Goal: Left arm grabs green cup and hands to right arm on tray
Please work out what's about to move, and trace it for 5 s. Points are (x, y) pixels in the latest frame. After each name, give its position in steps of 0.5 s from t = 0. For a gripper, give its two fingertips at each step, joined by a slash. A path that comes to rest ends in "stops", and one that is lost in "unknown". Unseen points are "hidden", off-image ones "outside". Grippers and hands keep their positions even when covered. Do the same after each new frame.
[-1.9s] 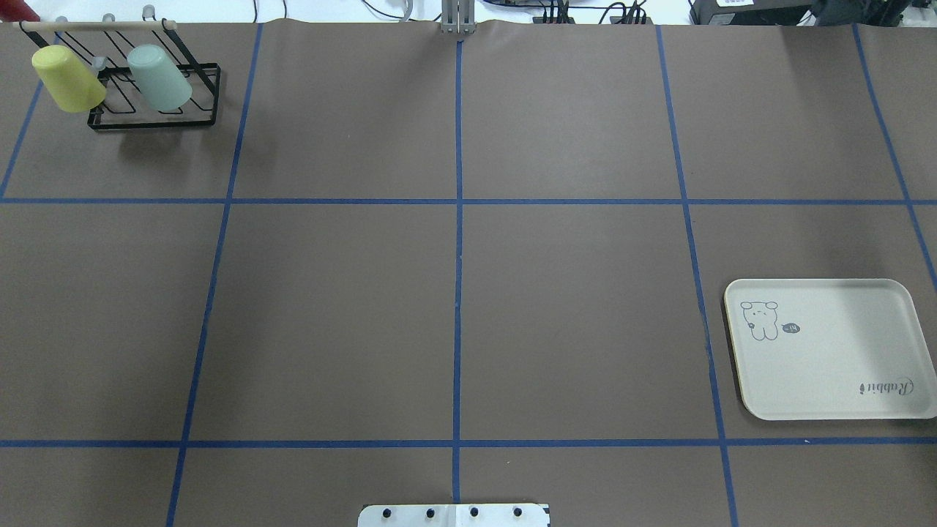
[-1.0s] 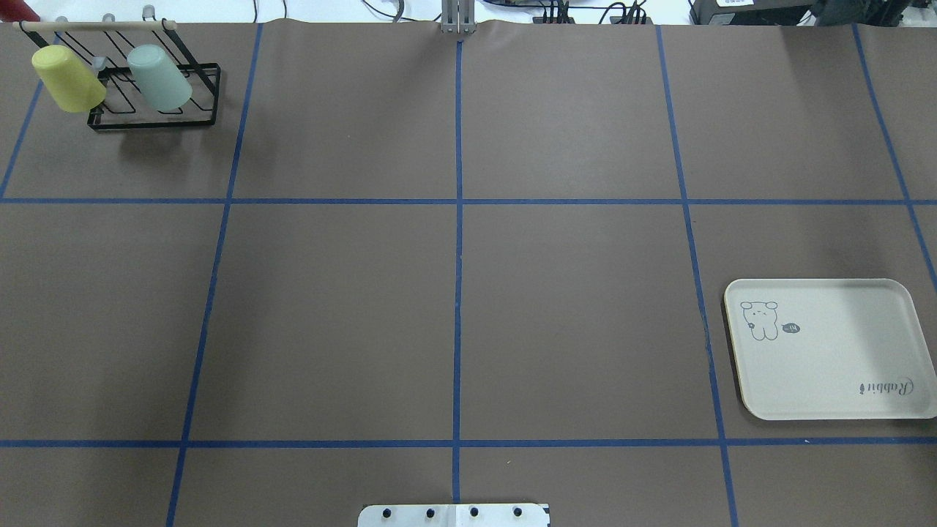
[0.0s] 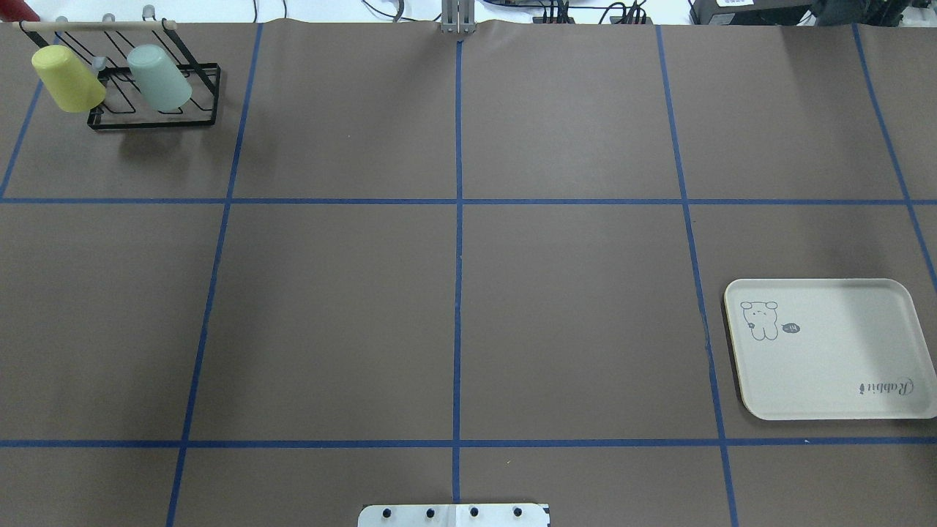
pale green cup: (158, 78) (158, 78) (158, 78) (158, 78) (158, 78) (158, 78) (158, 78) (158, 78) (157, 77) (153, 74) (138, 54)
robot's left gripper: outside outside outside (25, 112)/(89, 114) (84, 93)/(142, 98) (113, 83)/(168, 88) (124, 75)/(178, 79) (129, 65)/(182, 70) (127, 65)/(179, 70) (136, 68)/(174, 71) (119, 45)/(158, 47)

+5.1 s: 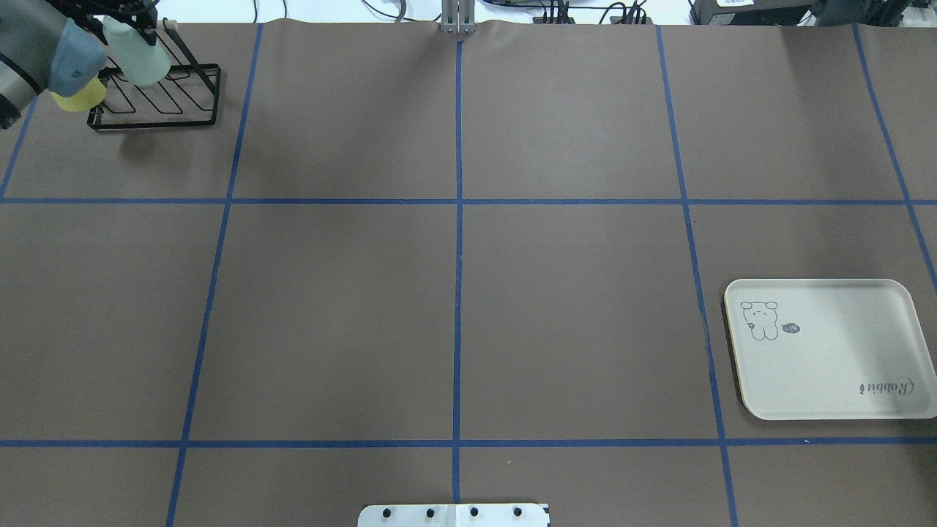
pale green cup: (135, 50) (113, 28) (171, 53) (307, 107) (362, 111) (417, 115) (460, 117) (464, 108) (478, 124) (495, 134) (513, 141)
robot's left gripper: (114, 40)/(153, 40) (83, 12)/(128, 10) (124, 39)/(172, 24) (295, 119)/(335, 84) (379, 145)/(412, 99) (440, 145)/(462, 86) (436, 140)/(441, 72) (443, 137)/(444, 64) (460, 157)/(460, 80) (479, 176)/(478, 99) (495, 177)/(494, 99)
robot's right gripper: outside outside outside (851, 194)/(896, 182) (760, 170)/(797, 177) (703, 139)/(729, 169) (652, 114)/(662, 166) (582, 135)/(579, 193) (546, 126)/(542, 187) (540, 128)/(534, 189) (536, 148)/(530, 196)

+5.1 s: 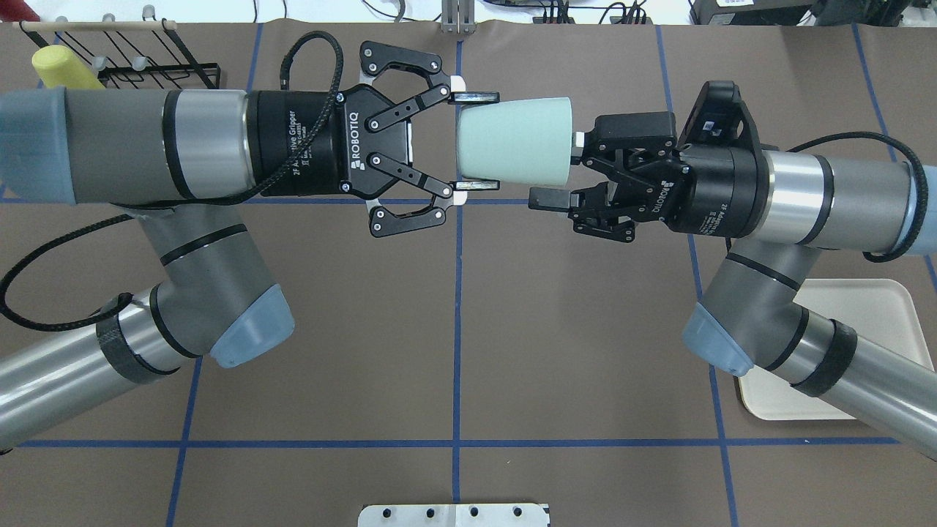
pale green cup: (515, 142) (523, 147) (527, 154) (538, 154) (576, 174) (655, 205) (754, 215) (792, 249) (826, 284) (853, 314) (850, 325)
robot's left gripper: (497, 176)/(496, 98) (506, 186)/(506, 110) (507, 198)/(506, 112) (467, 197)/(464, 87) (351, 152)/(358, 50) (248, 101)/(277, 20) (184, 84)/(222, 18) (166, 80)/(204, 18) stops
robot's right gripper: (535, 150)/(529, 196) (533, 165)/(529, 192) (531, 178)/(531, 182) (536, 178)/(535, 181) (575, 189)/(575, 192) (672, 231)/(673, 233) (766, 226)/(768, 227) (819, 253)/(821, 254) (868, 297)/(870, 297) (869, 319)/(871, 320) (864, 330)/(867, 330)

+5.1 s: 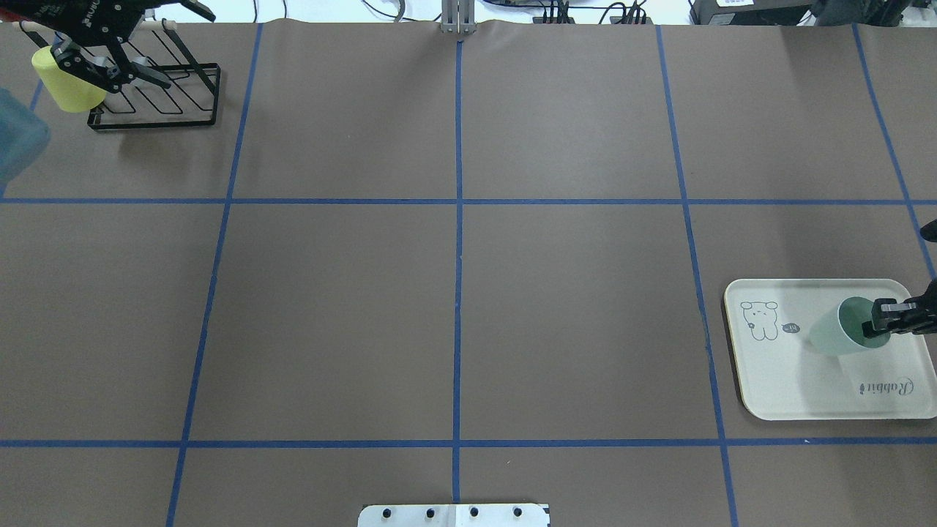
robot's left gripper: (168, 78)/(208, 16) (168, 77)/(208, 16) (139, 70)/(180, 12) (4, 83)/(53, 49) outside outside outside outside outside stops
robot's right gripper: (864, 330)/(866, 331) (867, 336)/(871, 336) (865, 312)/(911, 318) (921, 263)/outside outside outside outside outside stops

